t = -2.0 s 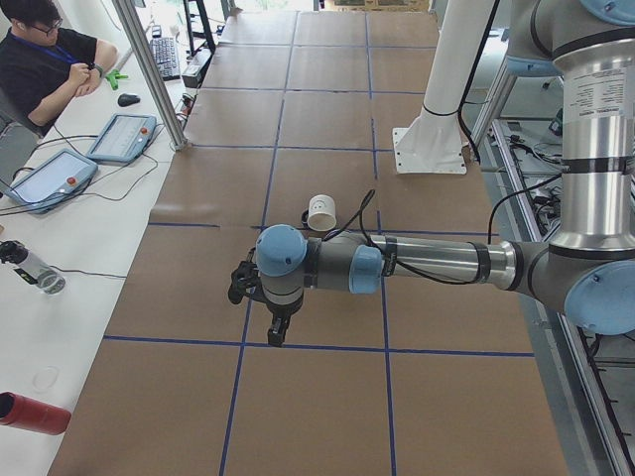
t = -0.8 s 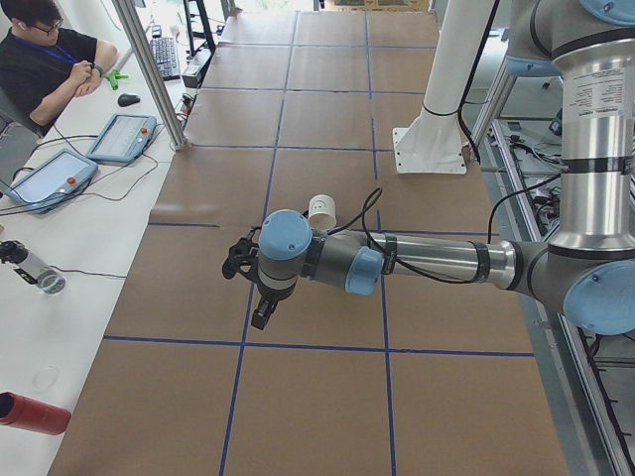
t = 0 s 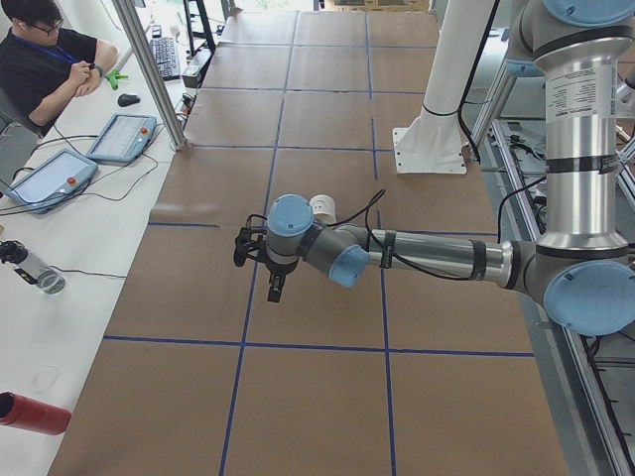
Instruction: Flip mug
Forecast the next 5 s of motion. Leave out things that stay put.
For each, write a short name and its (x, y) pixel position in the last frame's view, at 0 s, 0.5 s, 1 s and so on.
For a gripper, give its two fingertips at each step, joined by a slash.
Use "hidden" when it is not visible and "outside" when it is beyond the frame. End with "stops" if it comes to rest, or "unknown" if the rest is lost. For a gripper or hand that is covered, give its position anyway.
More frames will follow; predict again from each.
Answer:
white mug with black handle: (320, 212) (320, 212) (320, 212) (320, 212) (320, 212) (321, 211) (322, 199) (324, 188) (325, 178) hidden hidden
robot gripper: (273, 301)/(275, 297) (296, 285)/(299, 280) (318, 267)/(321, 261) (322, 236)/(322, 230) (321, 227)/(321, 222) (321, 219)/(321, 213) (322, 208)/(322, 202) (323, 197)/(323, 191) (322, 183)/(322, 177) (308, 151)/(309, 146) (304, 128)/(307, 124)

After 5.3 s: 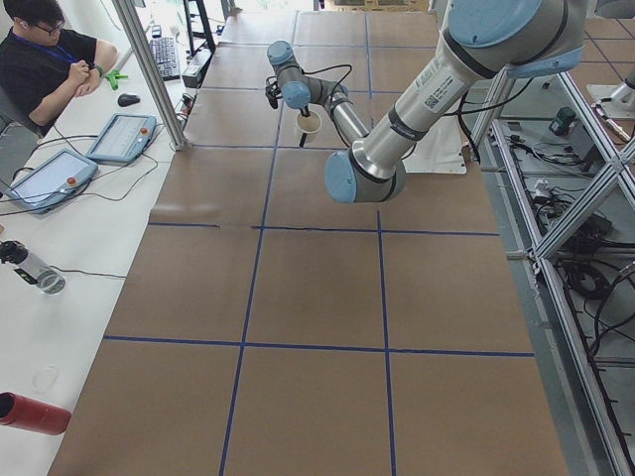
white mug with black handle: (309, 126) (315, 130) (321, 134) (326, 138) stops
robot gripper: (304, 116)/(307, 113) (311, 119)/(313, 116) (318, 123)/(320, 119) (325, 126)/(326, 122) (311, 144)/(312, 140) (279, 195)/(282, 191) (263, 262)/(266, 258) (262, 329)/(266, 325) (268, 354)/(272, 350) stops

